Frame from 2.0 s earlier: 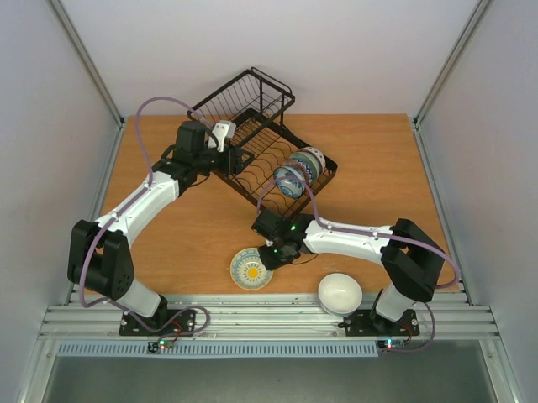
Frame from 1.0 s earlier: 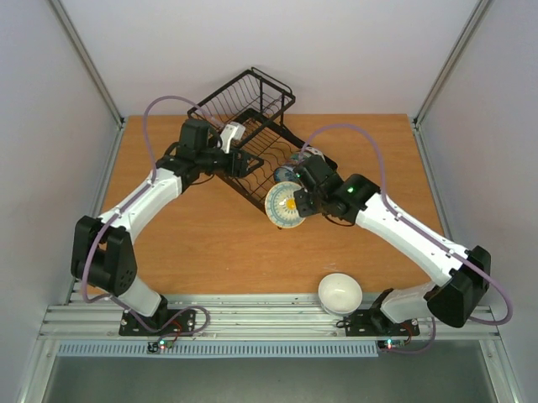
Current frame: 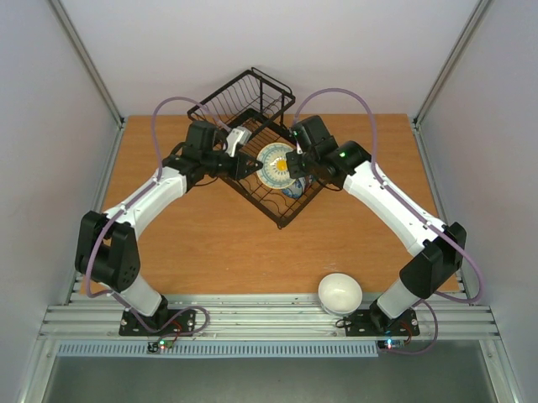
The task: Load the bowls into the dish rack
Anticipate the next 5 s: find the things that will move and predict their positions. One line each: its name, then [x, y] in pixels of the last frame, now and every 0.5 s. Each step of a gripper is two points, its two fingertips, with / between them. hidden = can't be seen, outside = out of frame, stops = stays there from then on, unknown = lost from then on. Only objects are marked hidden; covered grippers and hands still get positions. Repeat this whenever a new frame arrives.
robot's right gripper: [288, 152]/[289, 152] [278, 154]/[283, 150] [275, 161]/[291, 151] [268, 166]/[282, 156] [290, 165]/[291, 164] [275, 168]/[289, 160] [271, 171]/[284, 159] [273, 169]/[286, 158] [272, 169]/[286, 159] [268, 172]/[281, 161] [270, 170]/[281, 161]

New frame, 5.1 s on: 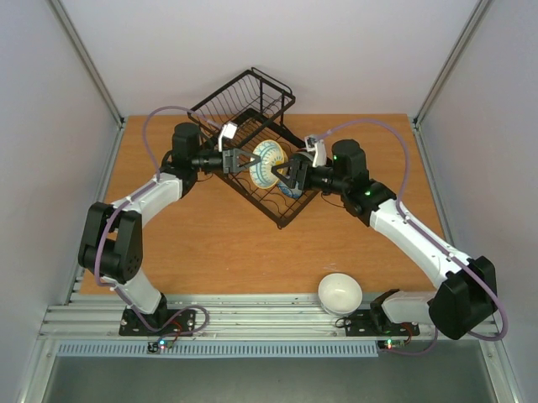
teal patterned bowl with yellow centre: [268, 164] [276, 171] [284, 180] hidden hidden hidden hidden hidden hidden hidden hidden
robot's left gripper: [261, 157]/[261, 157] [250, 151]/[259, 154] [236, 150]/[250, 152] stops
robot's right gripper: [270, 170]/[281, 161] [278, 172]/[293, 163] [268, 190]/[281, 174] [275, 193]/[285, 177] [272, 197]/[282, 180] [268, 197]/[277, 181] [265, 198]/[274, 182] [266, 198]/[275, 182] [268, 207]/[282, 183] [274, 201]/[289, 177] [279, 194]/[296, 172]

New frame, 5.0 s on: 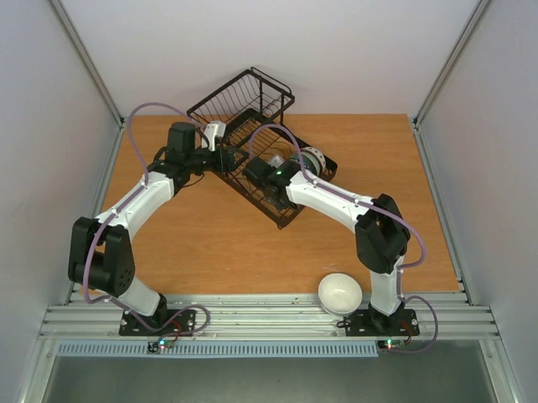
plain white bowl: [340, 293] [340, 293] [340, 293] [339, 293] [336, 292] [330, 283] [309, 230] [283, 198] [274, 177] [277, 173] [281, 172]
robot's left gripper: [234, 151]/[248, 153] [234, 152]/[248, 153] [235, 152]/[249, 153] [236, 152]/[249, 153] [236, 152]/[249, 153] [236, 152]/[249, 153] [237, 152]/[250, 154] [250, 155]/[259, 156] [263, 160]/[272, 163] stops
robot's right gripper: [279, 194]/[296, 172] [297, 195]/[320, 180] [326, 259]/[339, 255] [342, 289]/[356, 288] [338, 295]/[345, 295] [335, 282]/[336, 281] [318, 218]/[319, 217] [287, 178]/[287, 178] [283, 157]/[284, 157] [287, 159]/[288, 159] [293, 157]/[294, 156]

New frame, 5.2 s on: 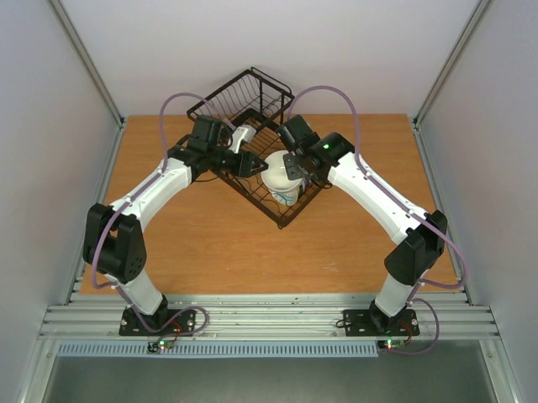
plain white bowl: [282, 171] [276, 174] [272, 177] [272, 180] [271, 178] [273, 175] [279, 173] [286, 175] hidden hidden hidden
robot's left gripper: [261, 162]/[268, 165] [263, 164]/[264, 164] [265, 169]/[266, 169] [266, 171]/[266, 171] [265, 170]/[265, 170] [264, 166]/[265, 166] [255, 158]/[264, 162] [232, 149]/[247, 153] [227, 147]/[241, 149] stops
robot's right gripper: [292, 157]/[293, 156] [284, 157]/[284, 156] [279, 161]/[300, 149] [269, 181]/[288, 174] [269, 180]/[287, 176] [271, 176]/[286, 173] [277, 163]/[295, 155] [279, 188]/[294, 171] [269, 202]/[279, 182] [266, 204]/[273, 184] [262, 204]/[269, 184]

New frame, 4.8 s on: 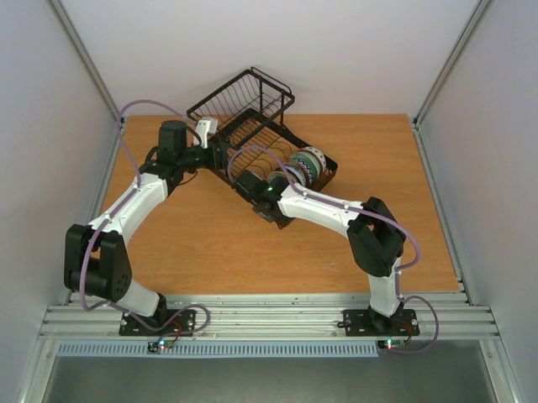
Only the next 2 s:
robot's right gripper: [262, 204]/[270, 185] [263, 203]/[270, 184] [259, 202]/[272, 175] [261, 190]/[279, 163] [293, 180]/[322, 162]

